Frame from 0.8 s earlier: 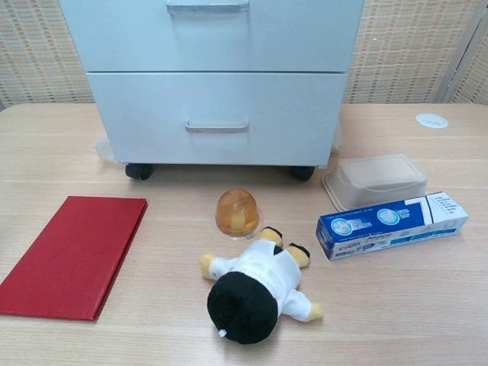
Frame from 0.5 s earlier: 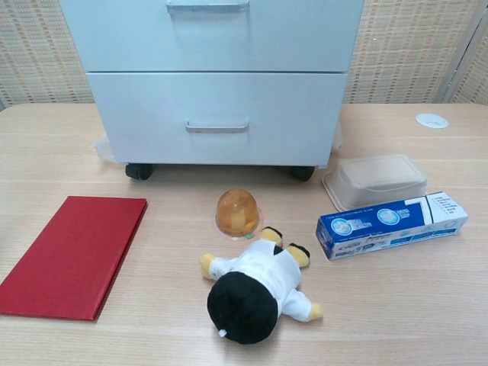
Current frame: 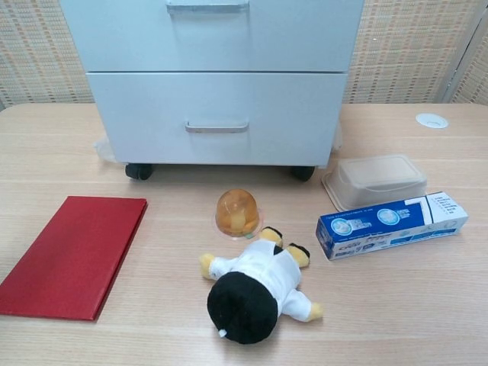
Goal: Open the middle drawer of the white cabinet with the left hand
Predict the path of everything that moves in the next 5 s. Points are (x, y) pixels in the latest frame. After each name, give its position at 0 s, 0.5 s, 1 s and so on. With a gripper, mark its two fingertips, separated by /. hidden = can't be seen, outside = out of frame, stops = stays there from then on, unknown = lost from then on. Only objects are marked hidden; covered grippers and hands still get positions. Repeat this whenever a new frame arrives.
white cabinet middle drawer: (213, 30) (213, 30) (213, 30) (213, 30) (213, 30) (211, 34) (209, 39) (208, 43) (206, 46) (204, 49) (203, 52)
left gripper: outside (98, 62)/(140, 33) (137, 38)/(169, 13) (178, 20)/(201, 0) (185, 22)/(209, 4) (181, 29)/(206, 16) (178, 34)/(203, 26) (171, 38)/(199, 30) (159, 43)/(191, 34) (151, 47)/(186, 37) (143, 52)/(179, 41)

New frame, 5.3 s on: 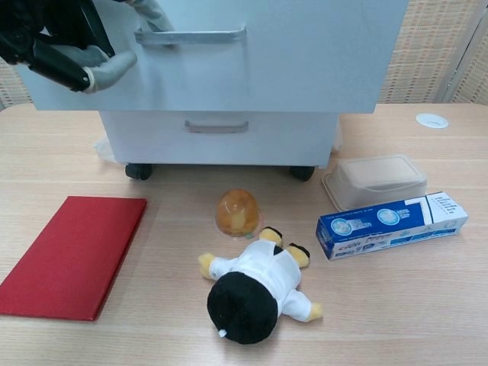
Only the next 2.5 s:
left gripper: (135, 56)/(172, 45) (120, 59)/(163, 45) (100, 27)/(134, 29) (36, 6)/(54, 17) outside outside

